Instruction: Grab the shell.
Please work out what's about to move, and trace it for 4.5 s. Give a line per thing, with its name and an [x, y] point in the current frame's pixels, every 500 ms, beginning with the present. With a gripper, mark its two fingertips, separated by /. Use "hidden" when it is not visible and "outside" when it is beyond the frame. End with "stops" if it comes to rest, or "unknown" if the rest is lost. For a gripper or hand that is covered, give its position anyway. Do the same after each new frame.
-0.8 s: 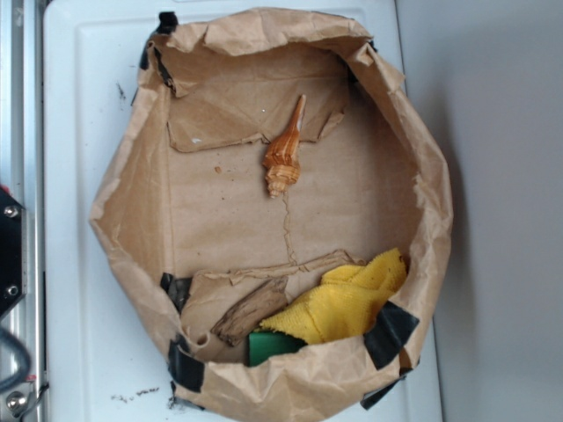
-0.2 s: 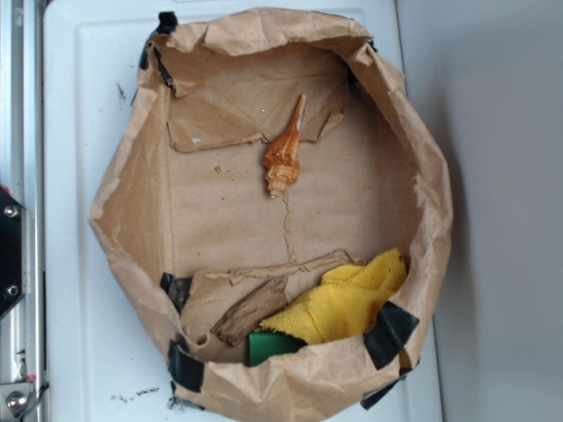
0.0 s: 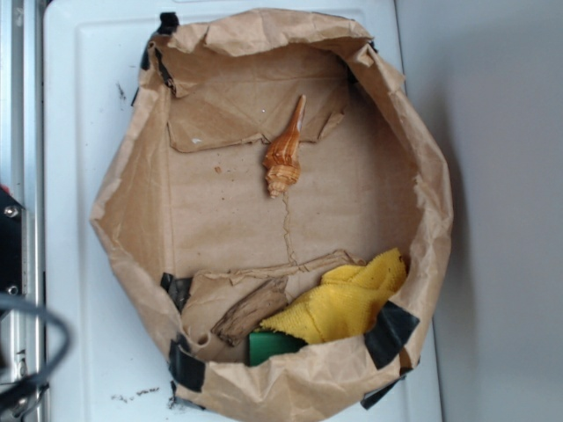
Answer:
orange spiral seashell: [285, 153] [285, 153] [285, 153] [285, 153] hidden hidden hidden [285, 153] [289, 152] [296, 157]
black robot gripper: outside outside [76, 169]/[120, 266] [174, 186]/[233, 249] [227, 154]/[286, 209] [259, 119]/[317, 171] [252, 119]/[308, 170] [243, 123]/[295, 168] [264, 139]/[312, 168] [277, 154]/[317, 166]

